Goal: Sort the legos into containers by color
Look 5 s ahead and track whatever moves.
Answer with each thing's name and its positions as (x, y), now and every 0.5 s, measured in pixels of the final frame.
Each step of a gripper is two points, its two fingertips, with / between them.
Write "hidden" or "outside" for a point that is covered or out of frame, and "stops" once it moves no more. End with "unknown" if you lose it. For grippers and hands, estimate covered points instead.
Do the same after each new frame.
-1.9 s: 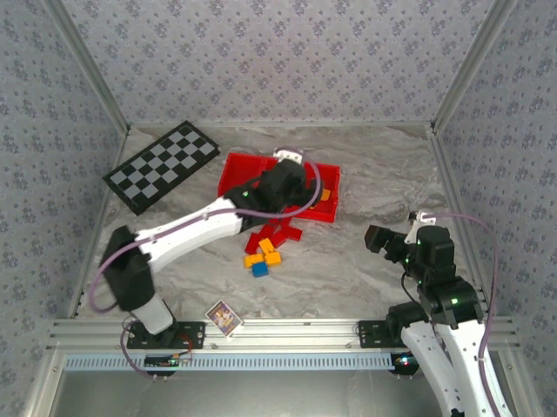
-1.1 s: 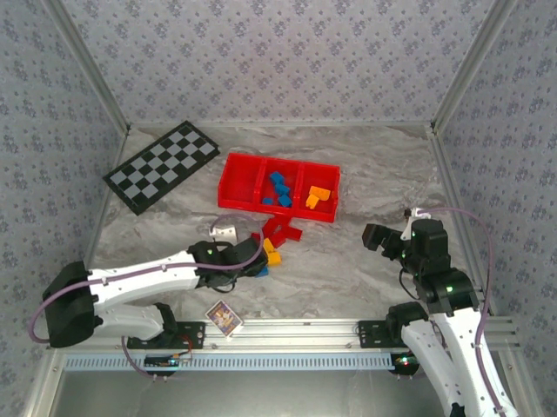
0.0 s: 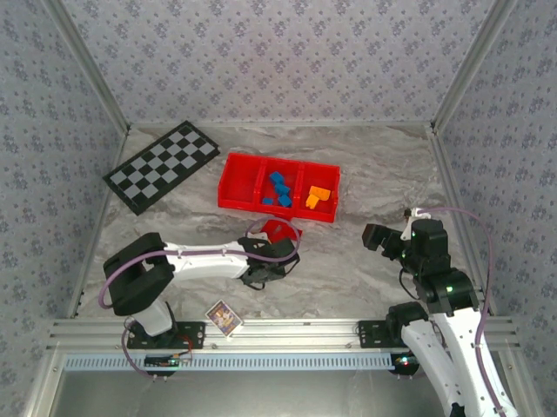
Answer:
robot's left gripper: (253, 272)/(274, 268) (253, 272)/(265, 268) (253, 255)/(266, 253) (254, 196)/(267, 194) (276, 175)/(288, 175) (270, 168)/(289, 168) (246, 183)/(277, 185) (233, 245)/(261, 245) (262, 250)/(285, 249) (266, 252)/(289, 250) (258, 256)/(283, 254)

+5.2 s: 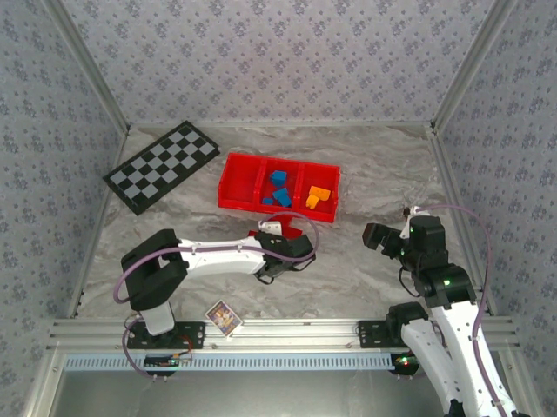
robot's left gripper: (256, 256)/(281, 254) (263, 255)/(284, 253) (270, 255)/(284, 253) (276, 244)/(289, 243) (294, 183)/(307, 183) (312, 171)/(325, 173) (305, 166)/(334, 172) (263, 188)/(295, 194) (234, 239)/(266, 245) (224, 252)/(254, 260) (230, 255)/(257, 263)

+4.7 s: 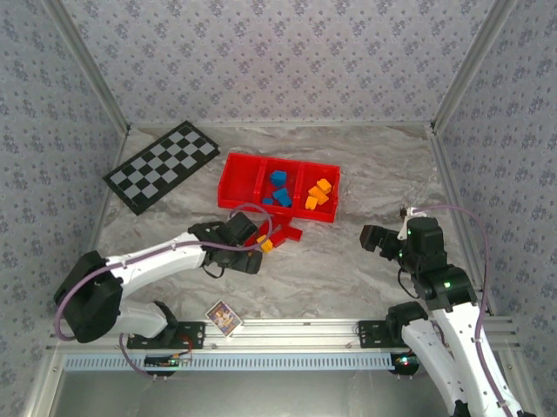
orange lego brick: hidden (252, 258) hidden hidden hidden hidden (252, 267) hidden hidden (318, 196) (319, 197)
robot's left gripper: (223, 254)/(252, 262) (235, 251)/(260, 260) (240, 251)/(262, 259) (244, 256)/(264, 264) (247, 267)/(267, 275) (248, 266)/(260, 269) (249, 262)/(257, 263) (263, 226)/(272, 226) (309, 187)/(317, 188) (315, 182)/(326, 183) (297, 179)/(325, 185)

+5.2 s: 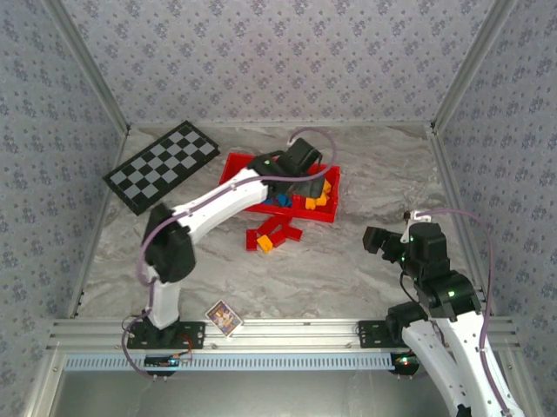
robot's left gripper: (282, 177)/(313, 184) (243, 219)/(274, 225) (238, 232)/(267, 234) (254, 234)/(277, 246) (262, 231)/(281, 244) (260, 231)/(276, 242) (257, 238)/(271, 247) (261, 241)/(272, 249) (259, 243)/(270, 249) (252, 222)/(264, 226) (292, 178)/(303, 180)

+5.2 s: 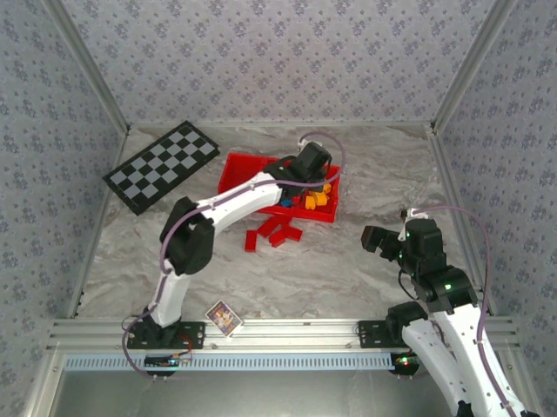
robot's left gripper: (305, 173)/(316, 175) (305, 172)/(328, 176) (265, 182)/(296, 189) (221, 234)/(253, 236) (226, 245)/(253, 247) (233, 243)/(257, 244) (241, 240)/(251, 240) (226, 221)/(236, 219) (225, 179)/(234, 177) (232, 171)/(253, 168) (223, 209)/(254, 205)

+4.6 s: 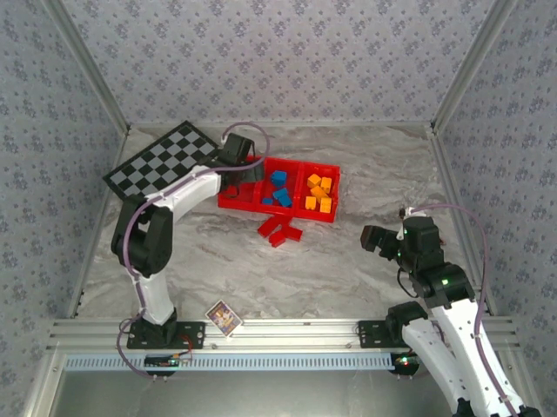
red lego brick: (278, 238) hidden hidden hidden hidden hidden hidden hidden hidden (239, 189) hidden
robot's left gripper: (228, 173)/(255, 169) (230, 224)/(261, 221) (255, 243)/(285, 235) (266, 239)/(289, 230) (264, 239)/(281, 233) (249, 243)/(262, 240) (246, 241)/(258, 239) (225, 203)/(238, 201) (229, 169)/(241, 166) (219, 173)/(243, 169) (225, 207)/(257, 208)

